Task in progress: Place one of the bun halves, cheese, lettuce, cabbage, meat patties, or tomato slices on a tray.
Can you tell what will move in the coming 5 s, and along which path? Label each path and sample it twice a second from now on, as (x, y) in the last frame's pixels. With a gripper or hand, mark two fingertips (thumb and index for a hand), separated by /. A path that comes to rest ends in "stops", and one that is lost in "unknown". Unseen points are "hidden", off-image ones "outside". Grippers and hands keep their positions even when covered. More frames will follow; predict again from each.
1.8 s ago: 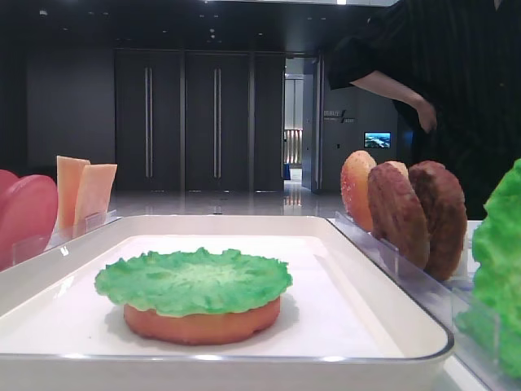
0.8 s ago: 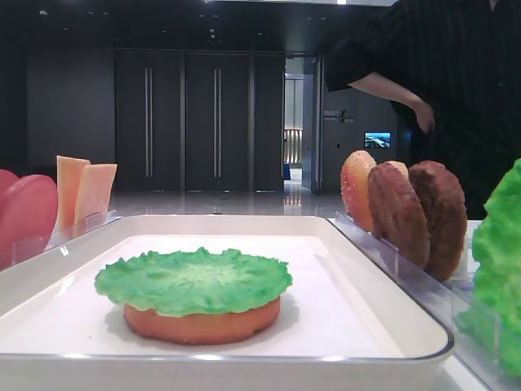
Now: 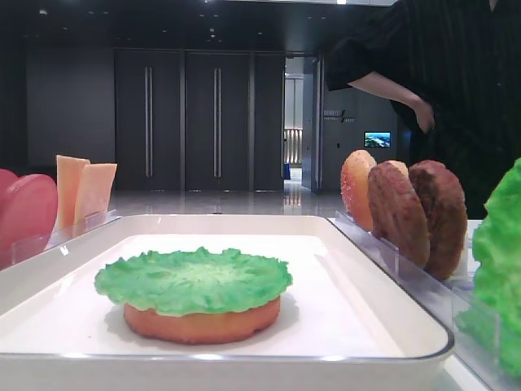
black robot gripper: outside outside outside (31, 59)/(0, 57) (57, 84)/(0, 83) (66, 119)/(3, 117) (69, 154)/(6, 151) (70, 186)/(6, 182) (66, 199)/(1, 195) (58, 203)/(2, 198) (39, 205)/(2, 200)

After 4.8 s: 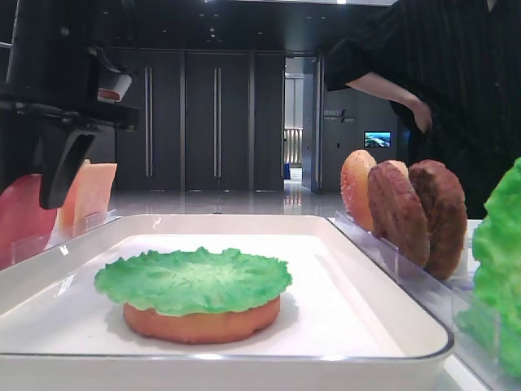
red tomato slice: (23, 226) (15, 221) (14, 205) (34, 156) (102, 60) (170, 82) (218, 157) (236, 201) (232, 210) (230, 229) (225, 235)
black robot gripper: (50, 208)/(3, 202) (28, 202)/(1, 197) (16, 184)/(3, 181) (37, 130)/(18, 127) (100, 29)/(79, 36) (161, 50)/(135, 61) (203, 126)/(178, 140) (220, 174)/(197, 189) (218, 184)/(195, 198) (216, 202)/(190, 219) (216, 205)/(182, 228)
human hand: (431, 125)/(424, 134) (431, 125)/(424, 134) (431, 125)/(424, 134) (431, 125)/(424, 134) (434, 125)/(426, 134) (475, 127)/(457, 135) (515, 122)/(495, 130) (519, 108)/(506, 119) outside outside outside

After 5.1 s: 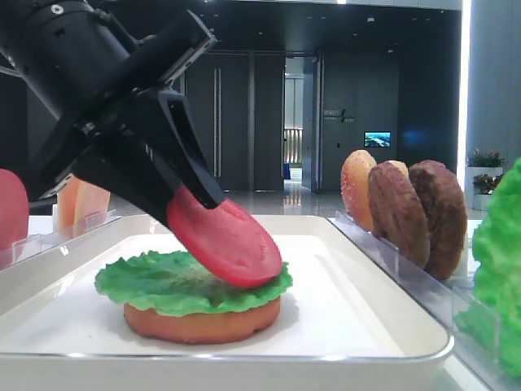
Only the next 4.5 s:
red tomato slice: (225, 236) (210, 261) (208, 272) stops
black robot gripper: (216, 205)/(181, 230) (201, 186)/(124, 238) (137, 116)/(62, 153) outside outside outside outside outside outside outside

